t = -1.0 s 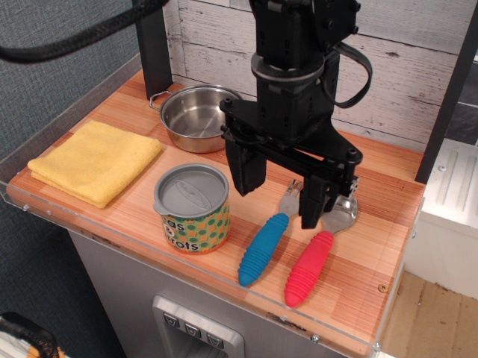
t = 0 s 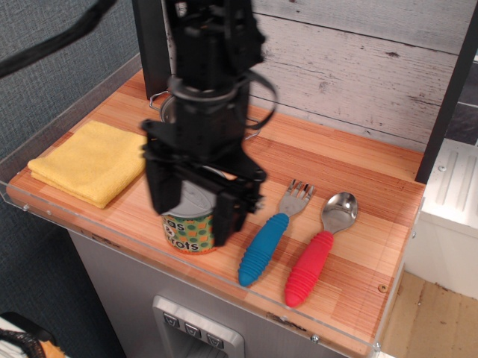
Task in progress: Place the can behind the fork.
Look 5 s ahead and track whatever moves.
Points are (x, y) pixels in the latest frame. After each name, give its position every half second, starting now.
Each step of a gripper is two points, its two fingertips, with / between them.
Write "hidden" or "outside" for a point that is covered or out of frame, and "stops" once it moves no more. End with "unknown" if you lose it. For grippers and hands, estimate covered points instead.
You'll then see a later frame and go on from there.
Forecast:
peas and carrots can: (193, 209) (193, 209) (193, 209) (204, 204) (212, 188) (227, 176) (241, 165) (259, 161) (272, 153) (286, 143) (307, 134)
black robot gripper: (166, 210)/(223, 244) (141, 214)/(188, 250) (131, 213)/(169, 254) (146, 202)/(182, 242) (160, 180)/(199, 216) (176, 167)/(214, 203) (192, 155)/(229, 189) (209, 151)/(247, 184) (223, 144)/(260, 177) (239, 135)/(275, 166) (261, 125)/(297, 156)

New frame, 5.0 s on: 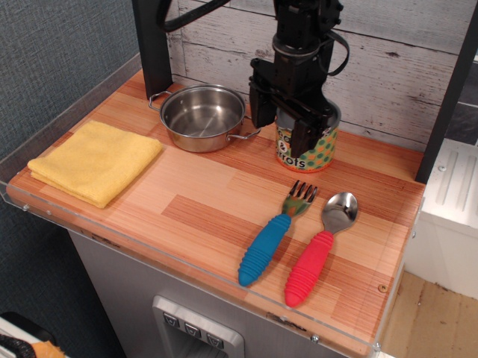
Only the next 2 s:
black robot gripper: (261, 125)/(297, 156) (257, 122)/(295, 152) (214, 111)/(260, 137) (148, 96)/(197, 115) (99, 79)/(149, 93)

